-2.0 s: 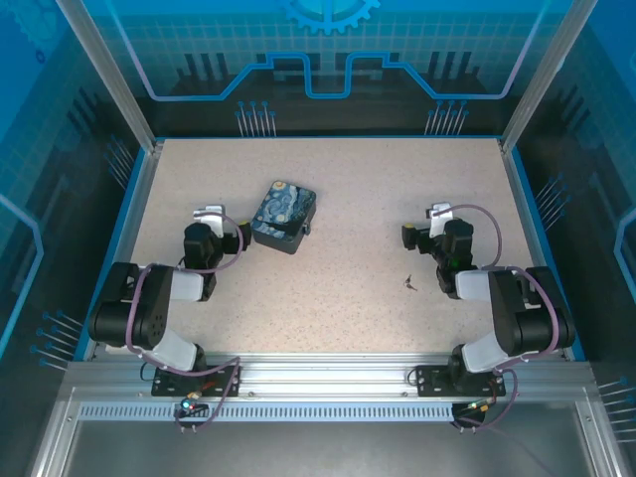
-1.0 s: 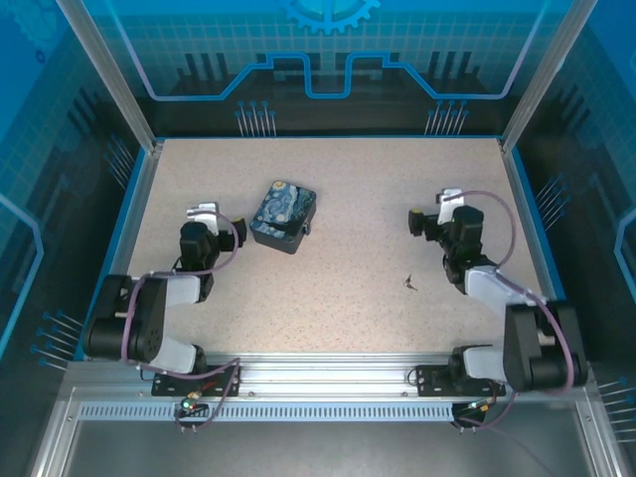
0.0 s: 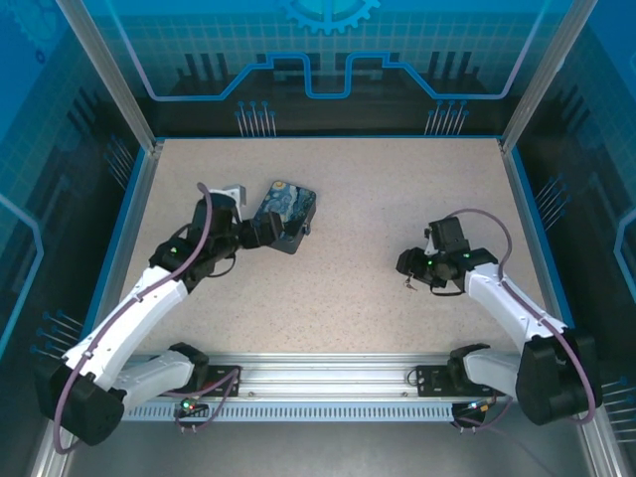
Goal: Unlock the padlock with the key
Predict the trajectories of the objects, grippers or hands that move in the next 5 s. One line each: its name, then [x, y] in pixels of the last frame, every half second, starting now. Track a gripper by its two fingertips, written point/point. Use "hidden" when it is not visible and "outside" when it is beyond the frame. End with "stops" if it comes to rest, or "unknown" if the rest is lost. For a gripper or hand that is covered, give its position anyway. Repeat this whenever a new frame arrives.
small keys on a ring: [410, 283] hidden hidden [410, 283] [406, 288] [386, 278] [370, 258] [362, 249] [351, 246] stops
robot's left gripper: [242, 227]/[276, 221] [272, 250]/[305, 248] [296, 243]/[330, 242] [300, 244]/[333, 243] [300, 243]/[333, 243] [300, 242]/[333, 241] [311, 249]/[341, 249] [327, 267]/[341, 244] [352, 262]/[353, 238] [358, 246]/[356, 230] [355, 246]/[354, 233]
robot's right gripper: [401, 266]/[416, 272] [404, 282]/[416, 286] [402, 282]/[414, 286] [402, 279]/[412, 282] [405, 281]/[407, 281] [392, 271]/[393, 271] [368, 250]/[369, 251] [363, 240]/[363, 240] [350, 238]/[351, 239] [353, 241]/[354, 242] [356, 241]/[356, 242]

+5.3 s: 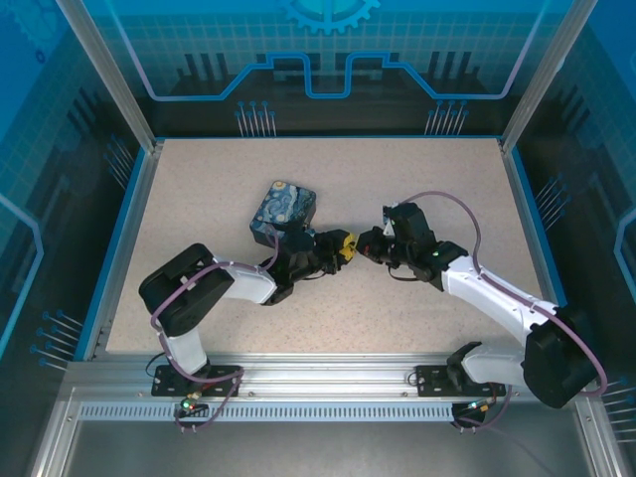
small keys on a ring: [353, 247] [356, 246] [354, 237] [351, 227] [350, 226] [350, 226] [354, 230] [359, 231] [355, 223] [348, 219] [342, 219]
robot's left gripper: [354, 244]/[353, 237] [353, 240]/[353, 239] [350, 213]/[350, 213] [354, 210]/[354, 210] [355, 210]/[355, 210] [354, 208]/[354, 208] [339, 205]/[348, 200] [313, 190]/[337, 183] [314, 216]/[337, 194] [327, 227]/[343, 209] [334, 225]/[344, 213]
robot's right gripper: [357, 244]/[358, 244] [361, 245]/[362, 245] [374, 232]/[384, 239] [360, 220]/[365, 225] [352, 221]/[356, 225] [351, 222]/[352, 222] [358, 223]/[359, 223] [364, 231]/[364, 231] [354, 224]/[355, 224] [352, 223]/[353, 222] [343, 221]/[344, 221]

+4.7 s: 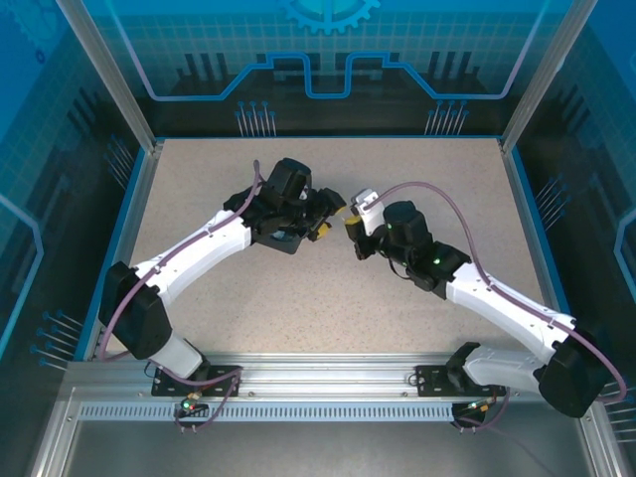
small keys on a ring: [343, 219] [342, 219] [341, 219] [338, 218] [332, 213] [334, 206] [339, 203] [342, 203] [343, 204] stops
robot's left gripper: [330, 226]/[343, 209] [336, 224]/[343, 215] [340, 218]/[340, 217] [331, 219]/[331, 218] [326, 202]/[326, 202] [328, 189]/[328, 189] [335, 190]/[336, 190] [335, 186]/[335, 186] [339, 186]/[339, 186] [344, 191]/[344, 191] [346, 190]/[346, 190]
robot's right gripper: [348, 222]/[349, 221] [343, 221]/[344, 221] [343, 222]/[344, 221] [365, 219]/[382, 213] [352, 212]/[365, 218] [348, 191]/[353, 199] [343, 187]/[344, 192] [342, 189]/[344, 194] [340, 195]/[340, 198] [347, 195]/[348, 198] [349, 195]/[349, 197]

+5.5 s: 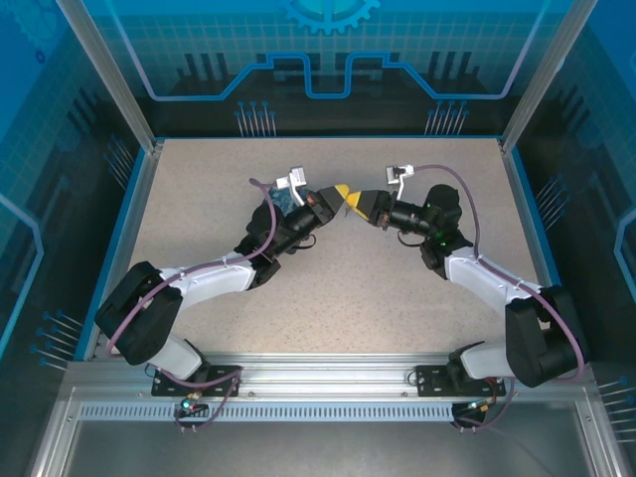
small keys on a ring: [348, 209] [351, 207] [352, 208] [352, 207] [351, 206] [350, 206] [349, 206] [355, 206] [369, 205] [390, 206] [392, 227]
Starry Night tin box: [283, 217] [283, 217] [283, 217] [283, 217] [283, 217] [283, 217] [283, 217] [283, 217] [285, 218] [290, 222] [326, 245]
small padlock: hidden hidden hidden hidden hidden hidden hidden [307, 230] [309, 232] [313, 236] [318, 270]
robot's left gripper: [347, 189]/[347, 188] [348, 190]/[348, 189] [349, 190]/[349, 190] [349, 190]/[349, 190] [348, 189]/[348, 189] [349, 189]/[349, 188] [329, 187]/[336, 181] [276, 193]/[300, 178] [261, 180]/[290, 167] [293, 184]/[321, 176] [326, 207]/[355, 200]
robot's right gripper: [348, 199]/[348, 200] [353, 197]/[353, 198] [352, 197]/[353, 199] [352, 198]/[353, 200] [352, 198]/[352, 199] [352, 199]/[352, 199] [351, 200]/[351, 200] [356, 190]/[356, 190] [374, 202]/[374, 202] [393, 202]/[393, 203] [394, 223]/[395, 224]

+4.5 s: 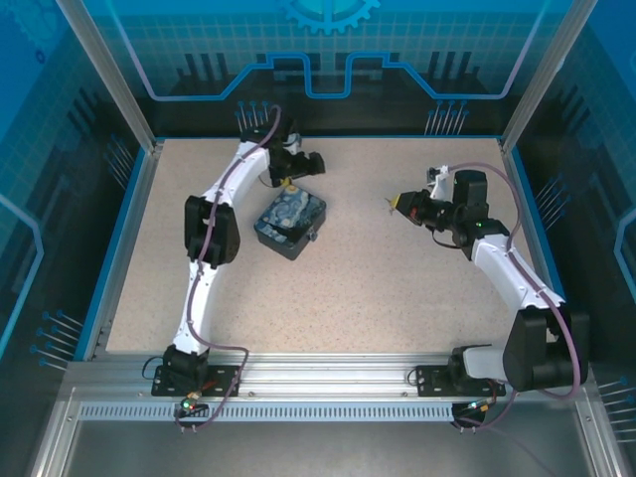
small keys on a ring: [390, 206] [392, 227] [366, 253] [344, 281] [343, 257] [345, 226] [342, 216] [340, 218] [338, 223] stops
Starry Night tin box: [290, 222] [326, 245] [326, 245] [326, 245] [324, 238] [322, 232] [322, 232] [323, 229] [324, 224] stops
small padlock: [313, 236] [318, 270] [318, 270] [318, 270] [321, 263] [325, 257] [324, 257] [323, 254] [324, 249] [325, 247] [327, 244]
robot's left gripper: [292, 184]/[320, 175] [328, 208]/[357, 201] [286, 246]/[313, 237] [286, 246]/[312, 237] [287, 245]/[312, 235] [299, 267]/[324, 262] [312, 268]/[336, 274] [313, 259]/[335, 266] [317, 252]/[339, 259] [325, 250]/[345, 254] [328, 248]/[344, 250]
robot's right gripper: [393, 202]/[393, 202] [394, 223]/[395, 223] [366, 252]/[367, 252] [344, 284]/[345, 284] [346, 249]/[347, 249] [349, 216]/[349, 216] [344, 217]/[345, 217] [341, 216]/[341, 217] [338, 221]/[339, 221] stops

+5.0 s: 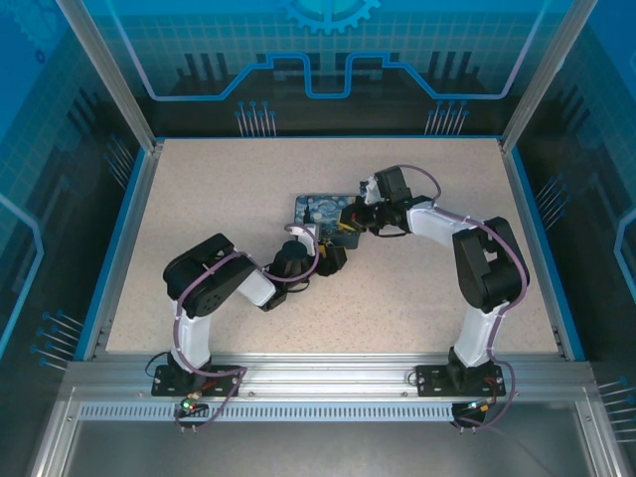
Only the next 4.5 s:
robot's left gripper: [328, 248]/[344, 250] [330, 249]/[343, 250] [333, 249]/[345, 250] [336, 248]/[347, 248] [340, 248]/[343, 248] stops

